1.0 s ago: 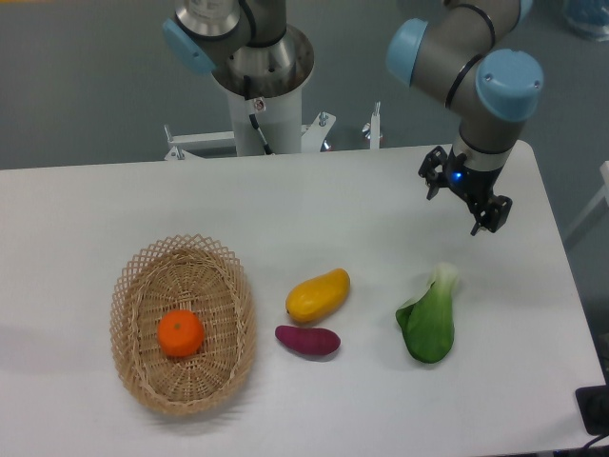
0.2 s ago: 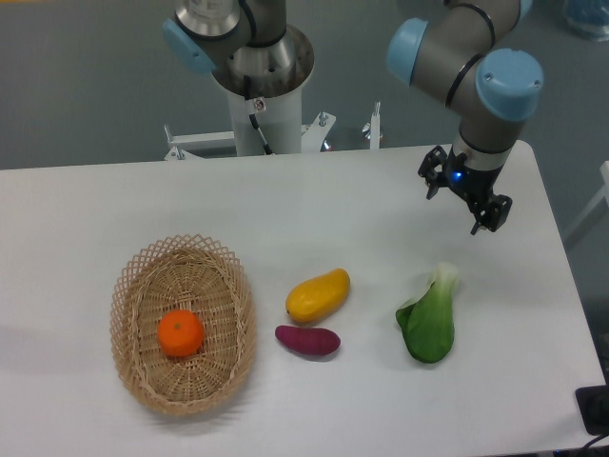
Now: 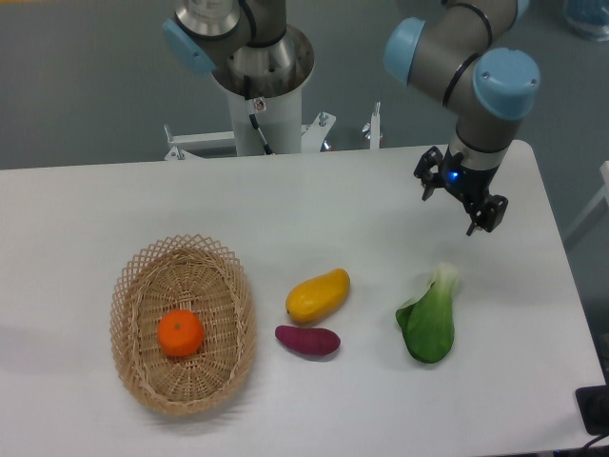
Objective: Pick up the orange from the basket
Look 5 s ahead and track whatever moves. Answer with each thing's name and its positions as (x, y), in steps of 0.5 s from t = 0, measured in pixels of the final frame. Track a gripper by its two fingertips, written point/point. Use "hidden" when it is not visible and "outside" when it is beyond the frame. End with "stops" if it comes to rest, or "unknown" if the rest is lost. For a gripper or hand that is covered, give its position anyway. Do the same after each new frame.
orange: (181, 333) (181, 333) (181, 333) (181, 333) (181, 333) (181, 333) (180, 333) (178, 334) (173, 336) (174, 337) (216, 318)
gripper: (472, 229)/(430, 197) (452, 234)/(405, 208) (417, 257)/(364, 238) (350, 283)/(297, 267) (291, 317)/(237, 299) (239, 339)/(188, 319) (207, 337)/(162, 315) (199, 341)/(155, 318) (193, 350)/(157, 330) (178, 352)/(150, 336) (218, 340)/(187, 325)

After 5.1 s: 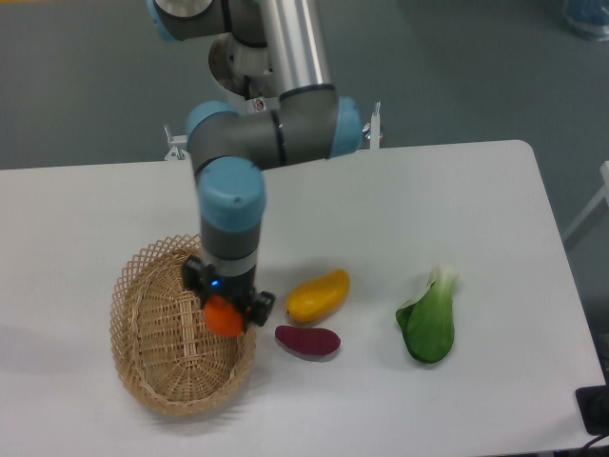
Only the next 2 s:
orange: (226, 314) (279, 285) (339, 262) (384, 252) (399, 251)
gripper: (234, 329)/(204, 313) (289, 296)/(260, 281) (350, 274)/(321, 259) (402, 260)/(372, 245) (418, 263)/(386, 247)

